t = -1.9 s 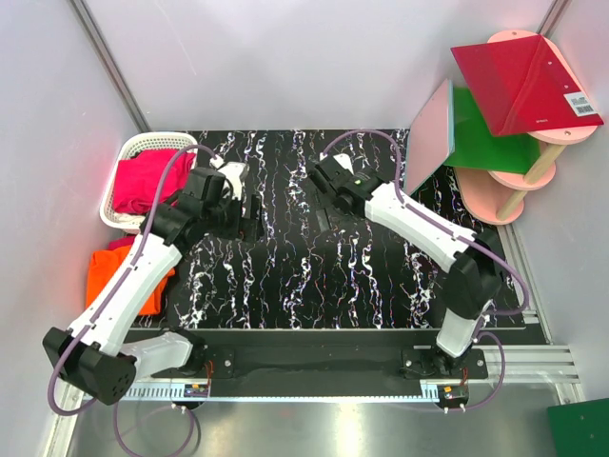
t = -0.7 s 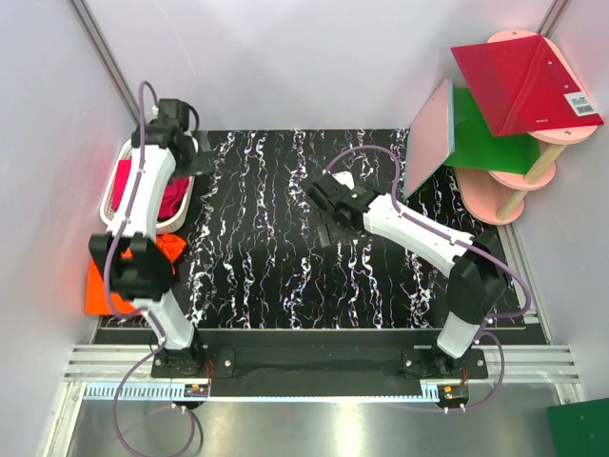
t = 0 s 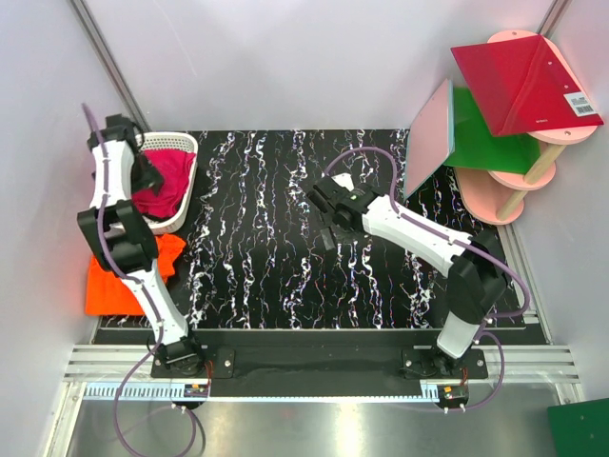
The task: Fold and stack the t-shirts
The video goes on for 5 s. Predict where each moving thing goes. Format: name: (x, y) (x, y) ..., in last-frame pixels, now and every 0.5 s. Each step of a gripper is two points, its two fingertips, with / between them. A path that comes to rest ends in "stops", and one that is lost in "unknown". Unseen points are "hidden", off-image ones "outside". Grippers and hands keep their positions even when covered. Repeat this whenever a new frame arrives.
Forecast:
crimson t-shirt: (150, 181) (151, 181) (152, 181) (158, 181) (176, 172) (257, 196) (333, 244) (351, 277) (343, 278) stops
white laundry basket: (149, 182) (149, 182) (149, 182) (154, 182) (166, 182) (165, 181) (165, 181) (165, 181) (165, 181) (153, 180) (149, 180)
robot's left gripper: (125, 210)/(153, 195) (124, 222)/(149, 202) (131, 214)/(153, 194) (154, 199)/(154, 199) (177, 141)/(177, 141) (250, 149)/(250, 149) (337, 210)/(337, 210) (293, 235)/(312, 226) (246, 206)/(246, 206) (209, 223)/(209, 223) (211, 207)/(237, 193)
robot's right gripper: (338, 242)/(369, 233) (339, 243)/(369, 231) (340, 243)/(370, 232) (337, 246)/(367, 234) (330, 245)/(360, 235) (339, 239)/(369, 231) (361, 199)/(396, 197) (366, 207)/(401, 206) (372, 210)/(408, 210) (374, 211)/(410, 211) (368, 222)/(404, 220)

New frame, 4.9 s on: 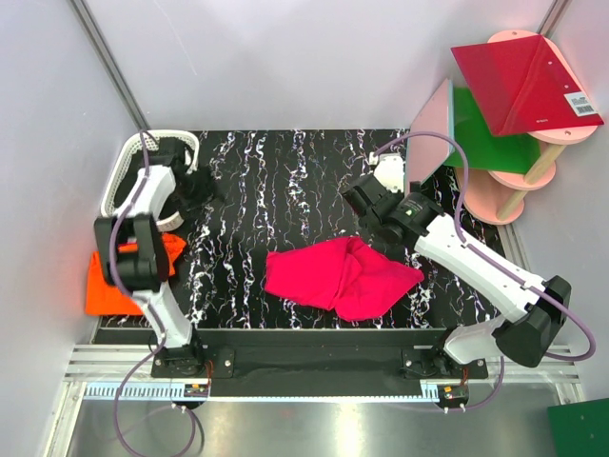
crimson t-shirt: (343, 278) (343, 278) (343, 277) (345, 265) (339, 250) (328, 241) (326, 246) (314, 235) (301, 216) (295, 203) (300, 201)
robot's left gripper: (203, 217)/(226, 203) (241, 245)/(268, 237) (239, 263)/(265, 255) (238, 265)/(265, 258) (242, 257)/(268, 251) (273, 247)/(301, 250) (305, 242)/(310, 244) (278, 220)/(278, 220) (263, 147)/(263, 147) (241, 151)/(271, 152) (232, 197)/(264, 199)
robot's right gripper: (371, 215)/(407, 214) (350, 264)/(376, 259) (332, 273)/(346, 271) (327, 245)/(327, 245) (296, 207)/(298, 206) (303, 195)/(324, 190) (343, 206)/(371, 203) (345, 214)/(373, 211) (341, 224)/(367, 220) (335, 243)/(361, 237) (316, 235)/(337, 230)

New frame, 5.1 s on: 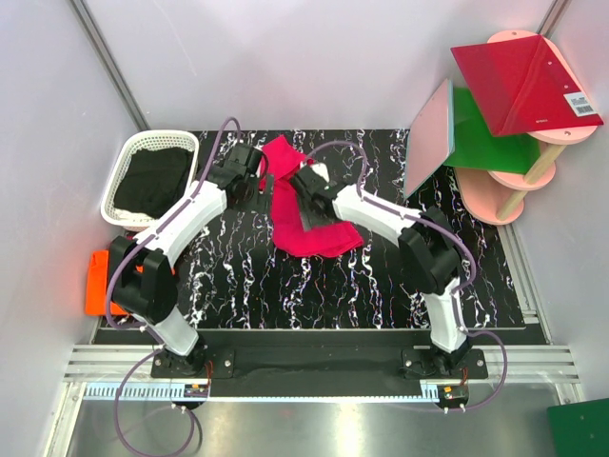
crimson t-shirt: (301, 201) (301, 201) (301, 201) (301, 201) (301, 201) (301, 201) (302, 200) (311, 195) (314, 200) (308, 214) (306, 223)
robot's left gripper: (231, 207)/(263, 210) (232, 221)/(264, 223) (231, 231)/(263, 233) (232, 235)/(264, 237) (233, 236)/(265, 239) (234, 237)/(266, 240) (237, 238)/(269, 242) (233, 237)/(265, 240) (227, 213)/(259, 213) (241, 200)/(271, 200) (238, 215)/(267, 217)
robot's right gripper: (314, 225)/(335, 220) (357, 209)/(370, 214) (344, 223)/(346, 224) (345, 233)/(350, 236) (347, 238)/(352, 241) (346, 239)/(354, 242) (349, 239)/(349, 239) (359, 184)/(359, 184) (312, 234)/(312, 234) (312, 283)/(312, 283) (319, 292)/(319, 292)

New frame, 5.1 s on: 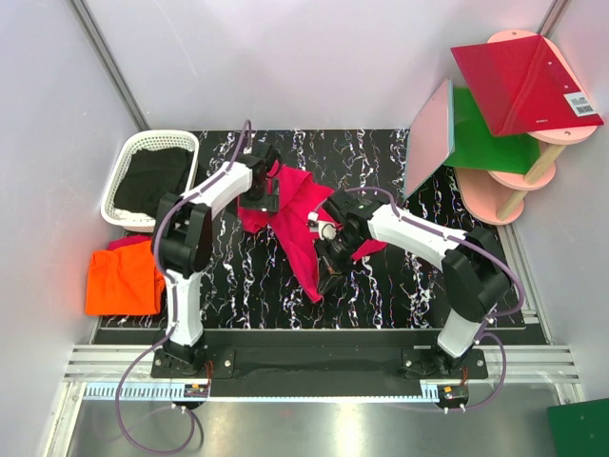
robot's left gripper: (238, 214)/(267, 215) (253, 201)/(284, 203) (266, 212)/(293, 215) (268, 213)/(270, 213) (250, 191)/(251, 191) (232, 184)/(239, 184) (225, 184)/(231, 183) (230, 206)/(258, 206) (261, 217)/(265, 217) (230, 201)/(250, 202) (247, 206)/(276, 210)
robot's right gripper: (319, 293)/(319, 293) (321, 294)/(321, 294) (322, 297)/(322, 297) (323, 298)/(323, 298) (329, 303)/(329, 303) (354, 308)/(354, 308) (382, 292)/(382, 292) (384, 285)/(384, 285) (376, 278)/(376, 278) (378, 281)/(378, 281) (378, 286)/(378, 286)

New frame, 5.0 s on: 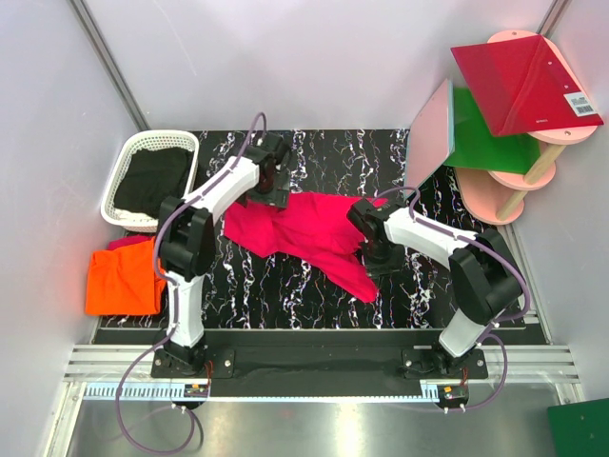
crimson t-shirt: (304, 233) (304, 233) (301, 231) (296, 230) (298, 244) (298, 246) (298, 246) (298, 246) (302, 243) (304, 240) (304, 238)
robot's left gripper: (247, 206)/(276, 210) (255, 214)/(257, 214) (232, 207)/(232, 207) (178, 207)/(178, 207) (162, 249)/(166, 249) (152, 244)/(187, 237) (179, 241)/(214, 238) (181, 245)/(215, 242) (191, 248)/(225, 248) (209, 249)/(242, 253) (231, 224)/(261, 229)
robot's right gripper: (378, 286)/(378, 286) (378, 287)/(378, 287) (378, 289)/(378, 289) (389, 290)/(389, 290) (412, 286)/(412, 286) (384, 244)/(413, 249) (366, 244)/(388, 247) (364, 243)/(364, 243) (363, 194)/(363, 194) (343, 172)/(343, 172) (344, 154)/(370, 157)

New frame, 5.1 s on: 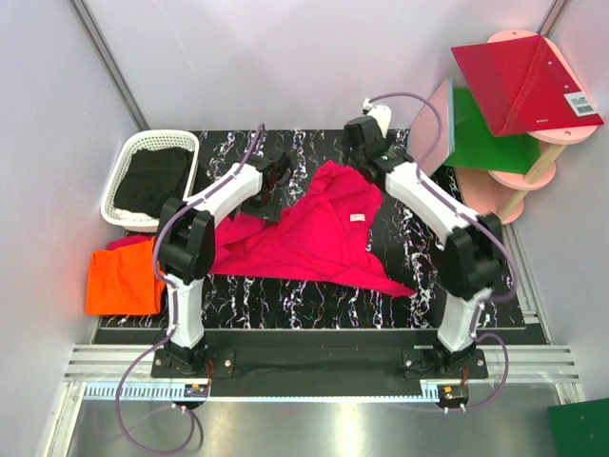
crimson t-shirt: (304, 238) (302, 237) (300, 236) (293, 235) (293, 237) (293, 236) (288, 229) (285, 224) (292, 238) stops
robot's left gripper: (234, 220)/(264, 225) (259, 219)/(259, 219) (227, 200)/(227, 200) (186, 201)/(186, 201) (181, 202)/(181, 202) (181, 203)/(181, 203) (180, 204)/(180, 204) (153, 202)/(183, 199) (181, 213)/(214, 209) (206, 213)/(234, 208) (213, 213)/(227, 211)
robot's right gripper: (349, 155)/(376, 159) (368, 163)/(395, 167) (362, 176)/(388, 180) (327, 190)/(348, 193) (312, 173)/(328, 176) (319, 169)/(319, 169) (329, 162)/(329, 162) (364, 133)/(364, 133) (373, 170)/(373, 170) stops

